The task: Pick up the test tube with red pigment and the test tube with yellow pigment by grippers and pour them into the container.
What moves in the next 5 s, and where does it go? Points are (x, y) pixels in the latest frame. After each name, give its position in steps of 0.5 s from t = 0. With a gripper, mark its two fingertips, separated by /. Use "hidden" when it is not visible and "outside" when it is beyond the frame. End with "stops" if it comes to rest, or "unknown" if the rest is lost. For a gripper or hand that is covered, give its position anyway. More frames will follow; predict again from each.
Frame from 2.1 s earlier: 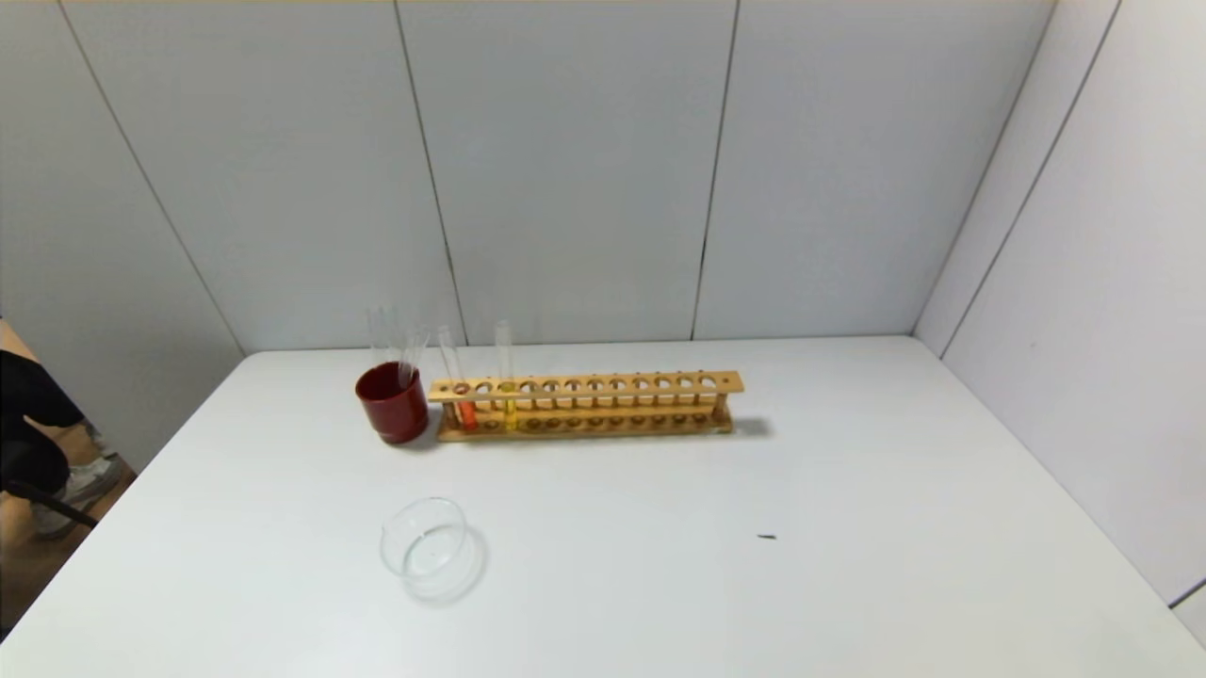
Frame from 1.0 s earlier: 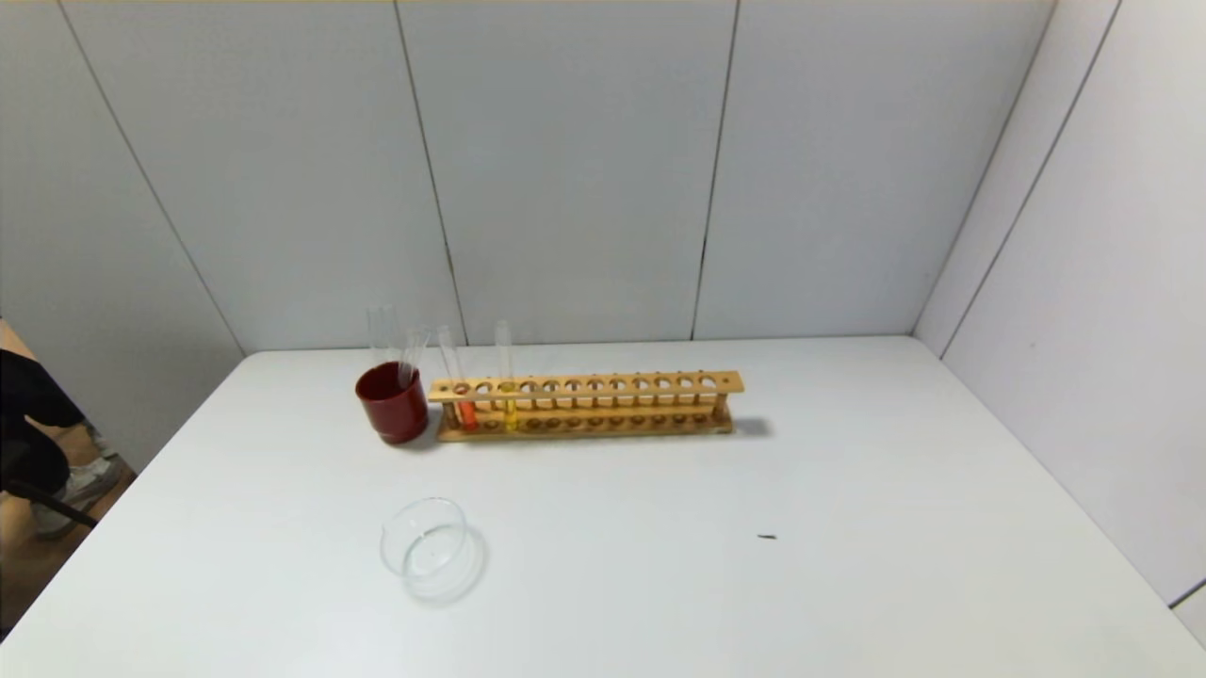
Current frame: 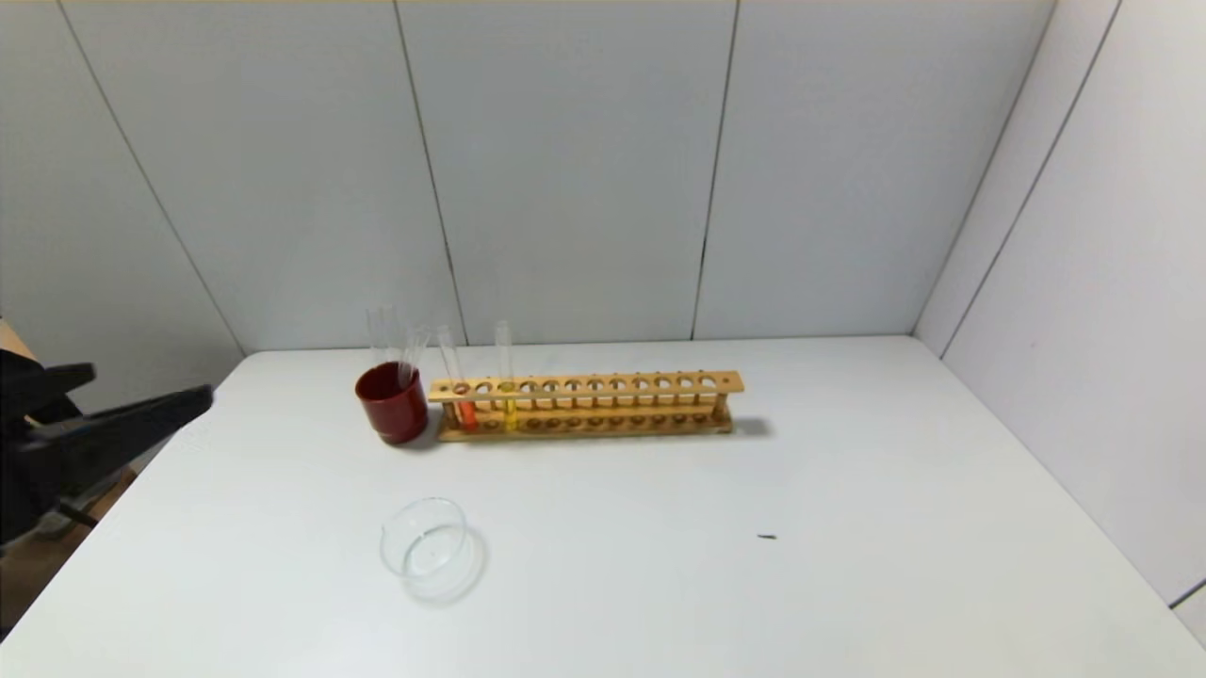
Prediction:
test tube with red pigment: (456, 379) (456, 379) (456, 379) (456, 379) (456, 379) (457, 379) (458, 379) (419, 376) (367, 373) (314, 369) (300, 392)
robot's left gripper: (83, 395)/(189, 414) (315, 360)/(393, 368) (382, 374)/(450, 378) (411, 360)/(473, 361) (424, 350)/(484, 351) (440, 352)/(473, 353) (456, 354)/(466, 354) (442, 318)/(452, 318) (381, 263)/(394, 266) (316, 343)/(330, 351) (298, 358)/(313, 368)

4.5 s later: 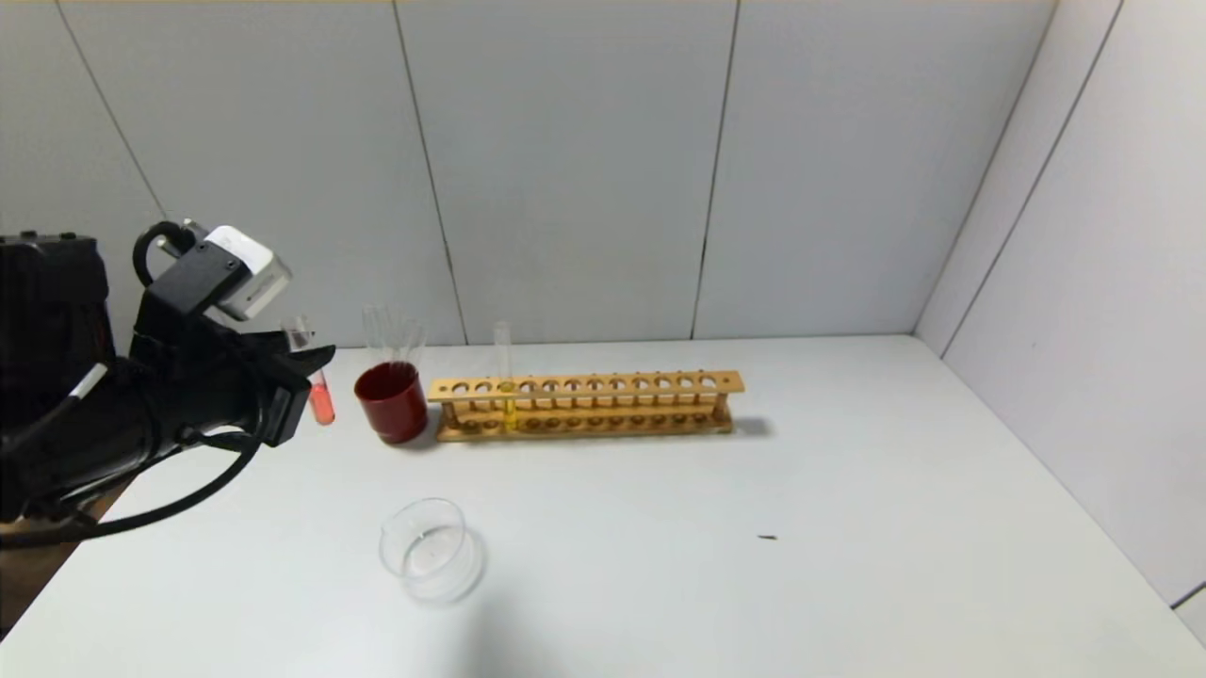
test tube with red pigment: (311, 369) (299, 394) (295, 412) (303, 421) (324, 434) (357, 444) (377, 442) (377, 433) (377, 423) (379, 417) (384, 415)
robot's left gripper: (315, 344)/(329, 352) (297, 360)/(312, 370) (308, 426)/(321, 438) (326, 444)/(338, 457) (348, 435)/(354, 449) (380, 433)/(383, 447) (395, 462)/(396, 476) (389, 456)/(389, 469) (394, 441)/(393, 453) (402, 435)/(401, 446) (406, 435)/(403, 446)

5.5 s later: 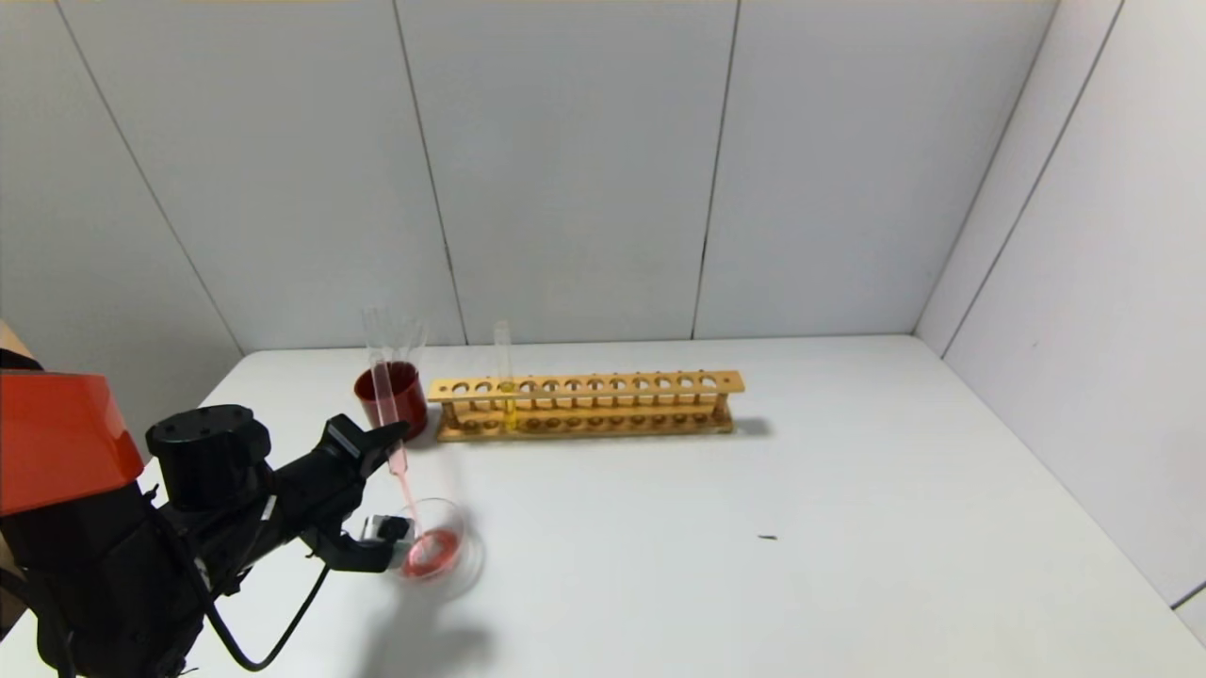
test tube with red pigment: (388, 412) (388, 404) (387, 396) (386, 388) hidden hidden hidden (318, 337) (333, 338) (349, 339) (359, 348)
robot's left gripper: (408, 434)/(405, 443) (410, 420)/(406, 429) (409, 416)/(404, 424) (404, 414)/(400, 422) (362, 368)/(362, 380) (277, 302)/(290, 313) (274, 308)/(291, 312) (299, 313)/(314, 313) (314, 301)/(329, 302) (340, 309)/(353, 309) (360, 328)/(372, 328)

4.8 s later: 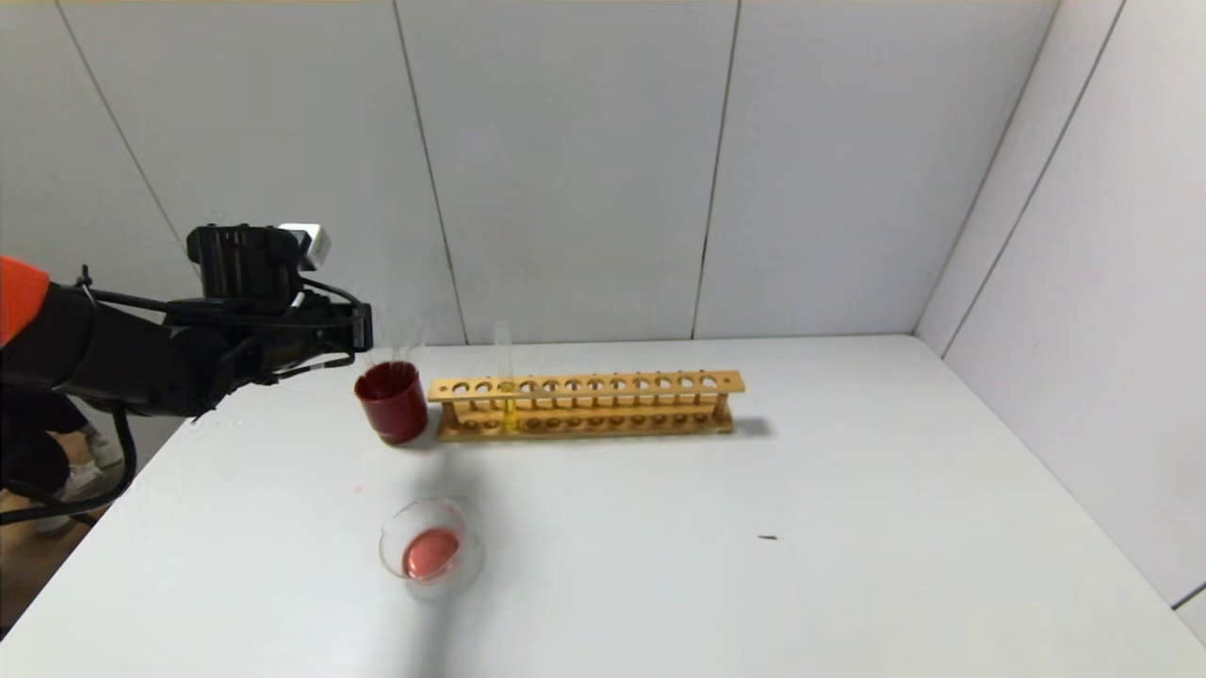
test tube with red pigment: (358, 339) (359, 361) (361, 377) (362, 380) (362, 380) (362, 380) (362, 380) (362, 380) hidden hidden hidden
robot's left gripper: (354, 319)/(366, 319) (353, 335)/(380, 335) (328, 322)/(399, 322) (300, 277)/(382, 279) (248, 268)/(346, 272) (197, 287)/(307, 299) (293, 295)/(392, 315) (404, 306)/(487, 324) (460, 313)/(532, 325) (477, 331)/(544, 343) (490, 340)/(544, 351)

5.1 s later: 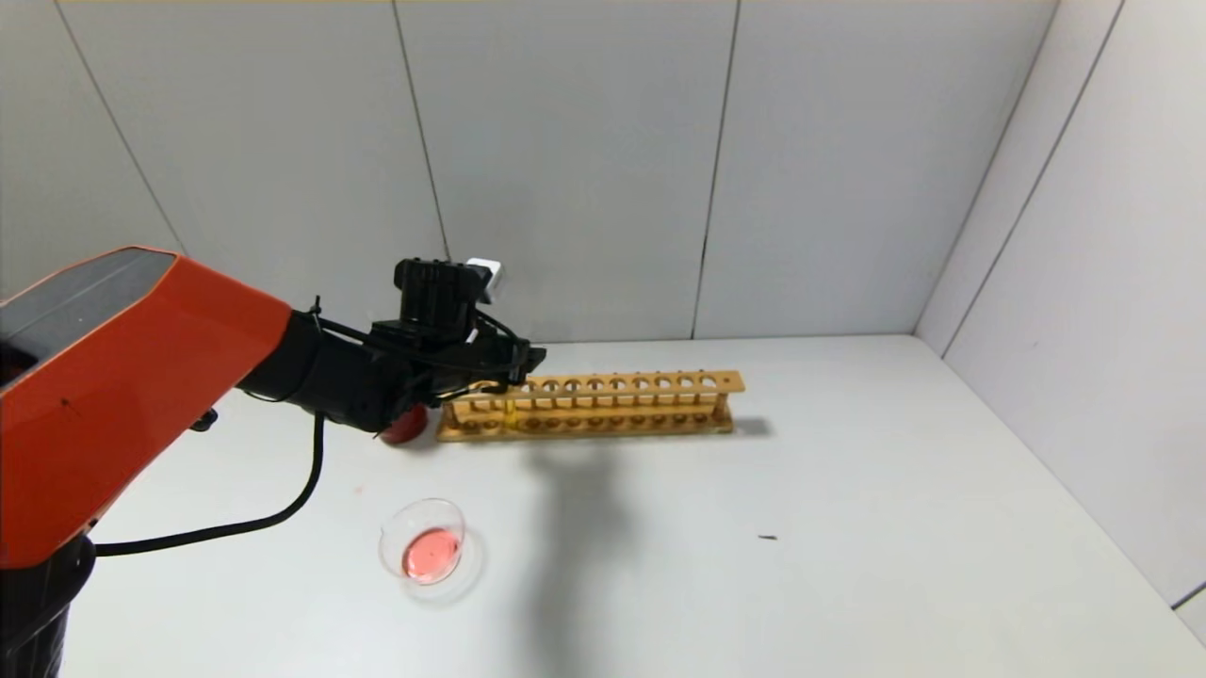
test tube with yellow pigment: (507, 377) (509, 375) (505, 350) (456, 272) (369, 309) (304, 364) (286, 393) (292, 409) (320, 412) (349, 416) (362, 427)
robot's left gripper: (493, 342)/(542, 352) (513, 354)/(524, 356) (511, 330)/(521, 333) (460, 233)/(474, 238) (379, 279)/(395, 288) (294, 358)/(308, 372) (294, 378)/(304, 393) (310, 416)/(316, 432) (336, 417)/(342, 432) (377, 426)/(381, 441) (396, 419)/(399, 434)

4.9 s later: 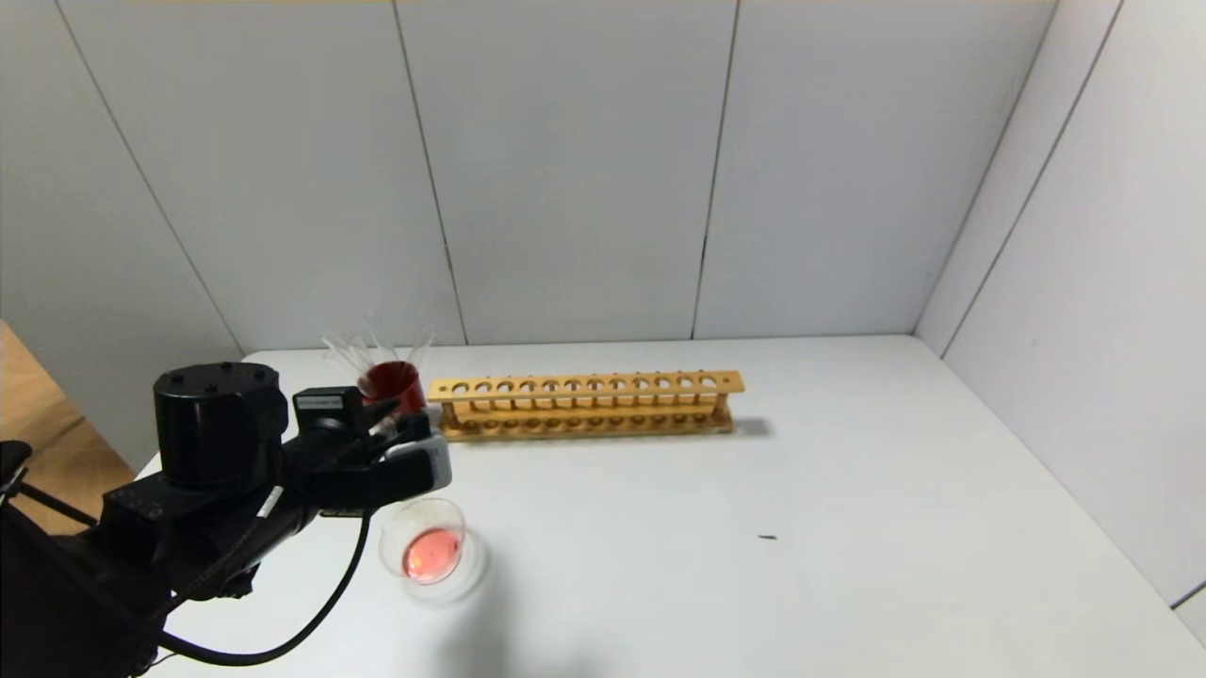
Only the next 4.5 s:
test tube with yellow pigment: (366, 420) (355, 444) (360, 437) (344, 453) (381, 444) (393, 456) (384, 457) (373, 453) stops
robot's left gripper: (396, 414)/(399, 428) (390, 439)/(392, 453) (391, 435)/(392, 450) (370, 454)/(371, 469) (413, 443)/(415, 458) (424, 457)/(426, 471) (413, 460)/(414, 474) (406, 457)/(406, 471) (404, 465)/(403, 479) (402, 471)/(400, 484)

